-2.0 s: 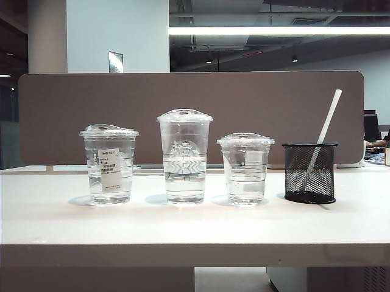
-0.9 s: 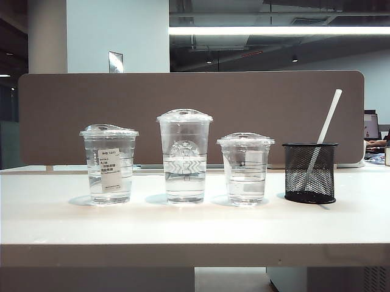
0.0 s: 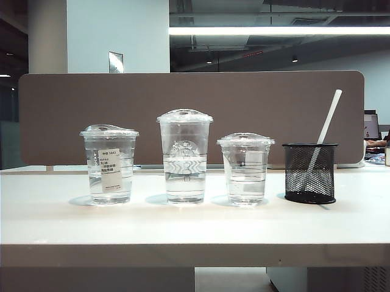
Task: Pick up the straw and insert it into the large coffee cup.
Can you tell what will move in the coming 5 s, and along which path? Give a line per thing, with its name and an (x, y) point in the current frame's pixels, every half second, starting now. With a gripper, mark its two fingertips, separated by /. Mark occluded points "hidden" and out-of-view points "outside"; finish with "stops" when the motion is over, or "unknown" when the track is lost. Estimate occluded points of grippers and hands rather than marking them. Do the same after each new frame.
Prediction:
white straw: (317, 144) (317, 144) (317, 144) (317, 144) (317, 144) (317, 144) (318, 144) (316, 145) (312, 146) (302, 125) (285, 64)
black mesh pen holder: (310, 173) (310, 173) (310, 173) (310, 173) (310, 173) (310, 173) (310, 173) (307, 173) (303, 173) (296, 172) (287, 171)
robot's right gripper: outside outside outside outside outside outside (362, 114)/(384, 116) (327, 124)/(352, 127) (321, 117)/(329, 118) (318, 107)/(320, 108) (305, 35)/(306, 36)

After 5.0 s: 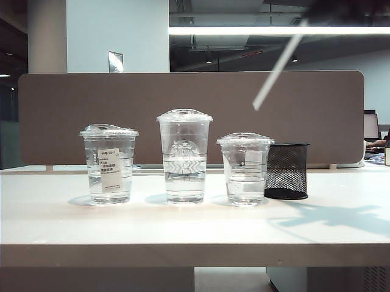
white straw: (284, 59) (246, 22) (205, 44) (206, 57) (200, 74) (191, 107) (182, 137) stops
robot's right gripper: (300, 19)/(302, 20) outside outside (218, 5)/(219, 6) (211, 29)/(212, 30) (188, 49)/(203, 57) (197, 37)/(201, 40) outside outside outside (379, 99)/(380, 100)

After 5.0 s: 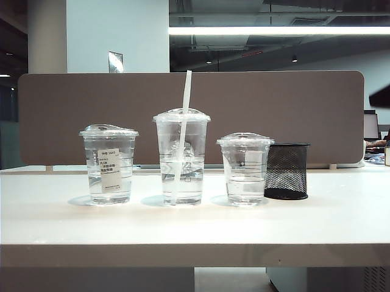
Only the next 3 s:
robot's right gripper: (379, 104)/(380, 105) (380, 132)/(381, 132) outside outside outside stops

